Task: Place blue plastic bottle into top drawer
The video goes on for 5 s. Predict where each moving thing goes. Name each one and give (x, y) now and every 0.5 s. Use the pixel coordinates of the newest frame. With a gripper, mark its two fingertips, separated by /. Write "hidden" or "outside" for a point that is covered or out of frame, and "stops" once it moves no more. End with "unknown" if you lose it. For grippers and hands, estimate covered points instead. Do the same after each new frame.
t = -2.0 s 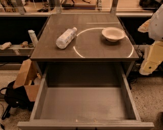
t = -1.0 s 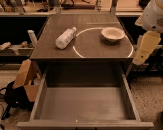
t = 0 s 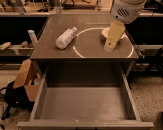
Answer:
robot gripper: (108, 50)/(115, 15) (106, 49)/(115, 14) (105, 47)/(115, 13) (95, 33)/(109, 10) (91, 27)/(107, 11) (83, 26)/(106, 14) (74, 27)/(102, 15) (67, 26)/(99, 16) (64, 25)/(96, 16) (62, 23)/(95, 17) (60, 21)/(93, 18)

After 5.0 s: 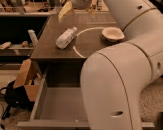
clear plastic bottle with blue label: (66, 38) (66, 38) (66, 38) (66, 38) (66, 38) (66, 38) (66, 38) (66, 38) (67, 38) (70, 37) (72, 37)
robot gripper: (60, 21)/(93, 18) (56, 24)/(89, 21) (53, 26)/(85, 24) (49, 28)/(81, 26) (46, 30)/(77, 28) (46, 30)/(77, 28) (49, 30)/(79, 29) (54, 33)/(83, 33) (58, 35)/(84, 36) (61, 37)/(83, 37) (64, 39)/(82, 38)

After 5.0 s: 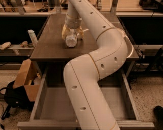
clear plastic bottle with blue label: (72, 37) (71, 36) (70, 36) (69, 34) (70, 28) (74, 26) (78, 24) (81, 32) (80, 34) (81, 34) (83, 35)
robot gripper: (64, 39)/(82, 38) (63, 39)/(79, 38) (62, 39)/(76, 37) (62, 37)/(75, 35) (63, 31)/(76, 27) (70, 31)/(78, 26) (76, 31)/(81, 25) (80, 39)/(82, 32) (80, 41)/(82, 33) (81, 41)/(83, 33) (83, 41)/(85, 34)

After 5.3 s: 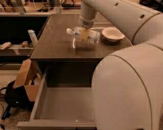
clear plastic bottle with blue label: (84, 35) (88, 37) (91, 40) (90, 44) (89, 47) (88, 50) (86, 54) (84, 58) (81, 64) (80, 71) (81, 75)
robot gripper: (84, 42)/(86, 34) (87, 44)/(90, 36) (90, 47)/(92, 39) (88, 51)/(91, 43) (87, 55)/(90, 46) (86, 58)/(89, 49) (83, 62)/(88, 53) (80, 66)/(86, 57) (77, 72)/(84, 63) (75, 78)/(82, 70) (75, 82)/(83, 75)

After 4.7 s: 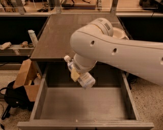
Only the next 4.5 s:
clear plastic bottle with blue label: (80, 73) (81, 76) (82, 79) (83, 82) (85, 84) (86, 84) (87, 84) (87, 84) (88, 86) (88, 87)
robot gripper: (74, 80)/(82, 72) (75, 83)/(83, 76) (75, 86)/(83, 78) (77, 87)/(85, 80) (79, 89)/(86, 82) (80, 89)/(88, 82) (82, 89)/(89, 82) (82, 89)/(89, 82) (82, 89)/(90, 81) (81, 89)/(90, 80)

